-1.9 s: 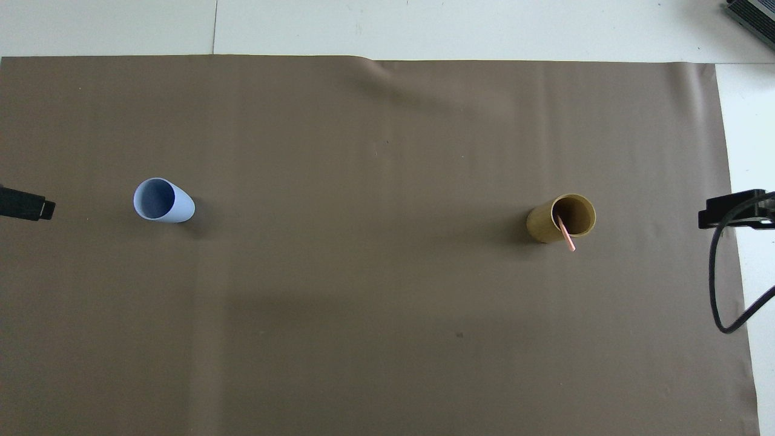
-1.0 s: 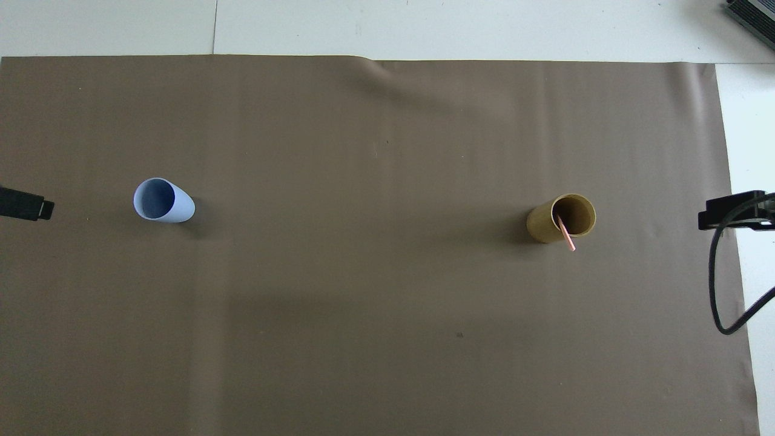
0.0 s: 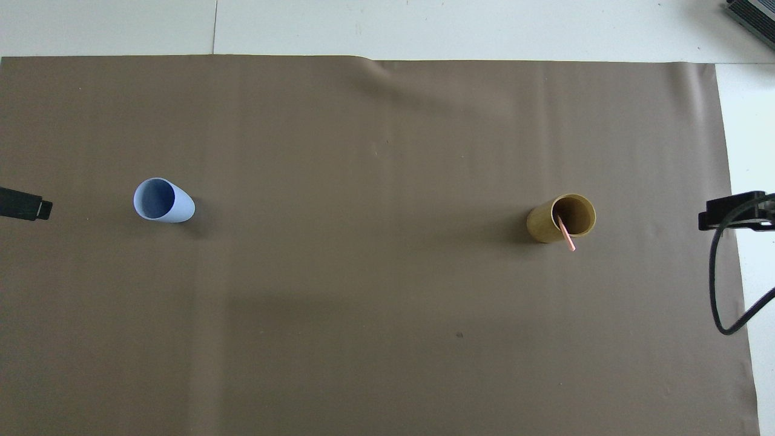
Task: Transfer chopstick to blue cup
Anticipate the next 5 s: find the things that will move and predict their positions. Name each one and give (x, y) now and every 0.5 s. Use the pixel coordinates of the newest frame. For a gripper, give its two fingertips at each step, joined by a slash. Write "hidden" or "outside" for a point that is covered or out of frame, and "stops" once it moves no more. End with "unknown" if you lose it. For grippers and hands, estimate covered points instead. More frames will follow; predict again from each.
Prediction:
blue cup: (163, 201) (163, 201) (163, 201) (163, 201) (163, 201) (163, 201) (163, 201) (163, 201) (169, 200) (173, 199) (292, 208)
robot's left gripper: (46, 211)/outside (46, 211)/outside (46, 211)/outside (46, 211)/outside (50, 211)/outside (101, 202)/(44, 194) (134, 199)/(83, 195) (162, 197)/(116, 196) (166, 200)/(146, 202) (174, 199)/(172, 199) (281, 213)/(279, 213)

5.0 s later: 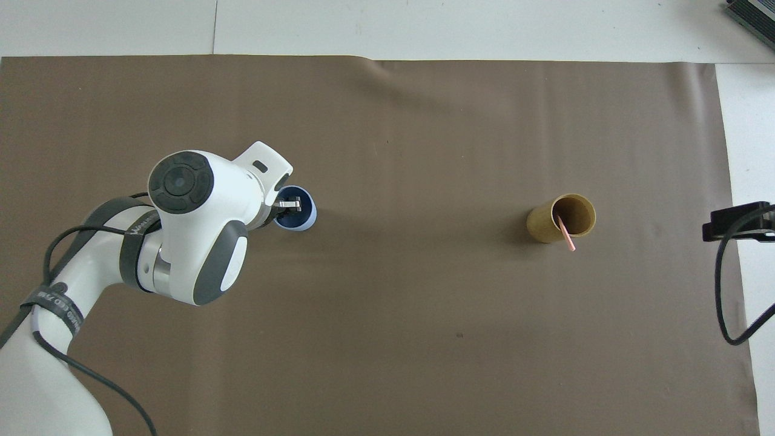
blue cup: (294, 208) (361, 243) stops
robot's left gripper: (282, 213)/(280, 213) (346, 246)/(343, 246) (364, 245)/(338, 246) (316, 239)/(266, 238) (204, 222)/(149, 216) (96, 201)/(32, 195) (78, 207)/(13, 202) (70, 208)/(6, 199) (75, 211)/(11, 202) stops
robot's right gripper: outside/(710, 233) outside/(708, 236) outside/(709, 237) (772, 249)/(699, 241) (685, 236)/(627, 213) (619, 225)/(575, 195) (603, 248)/(561, 218) (591, 254)/(552, 222) (570, 246)/(557, 235) (569, 241)/(566, 238) (582, 240)/(578, 237)

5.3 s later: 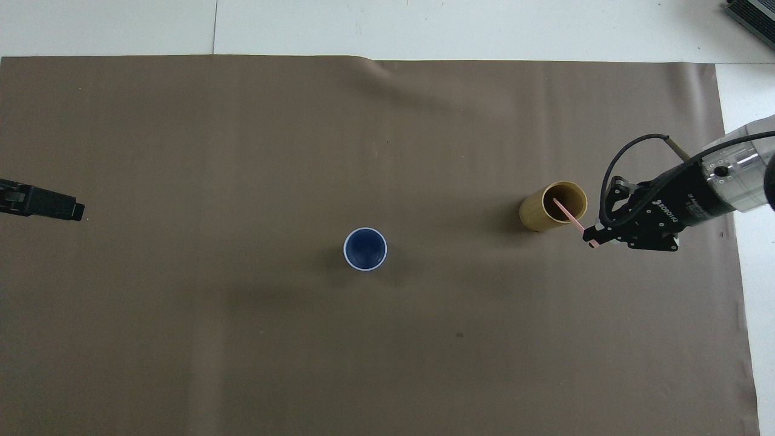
pink chopstick: (575, 223) (590, 233) (495, 226) (395, 221) (347, 231) (352, 244) (352, 258) (350, 270) stops
robot's right gripper: (588, 241)/(584, 237) (608, 254)/(604, 250) (496, 241)/(493, 236) (376, 211)/(374, 205) (340, 231)/(339, 225) (346, 250)/(345, 244) (349, 264)/(341, 234) (379, 281)/(354, 226) (496, 258)/(448, 218) (618, 214)/(556, 202) (749, 226)/(680, 212)

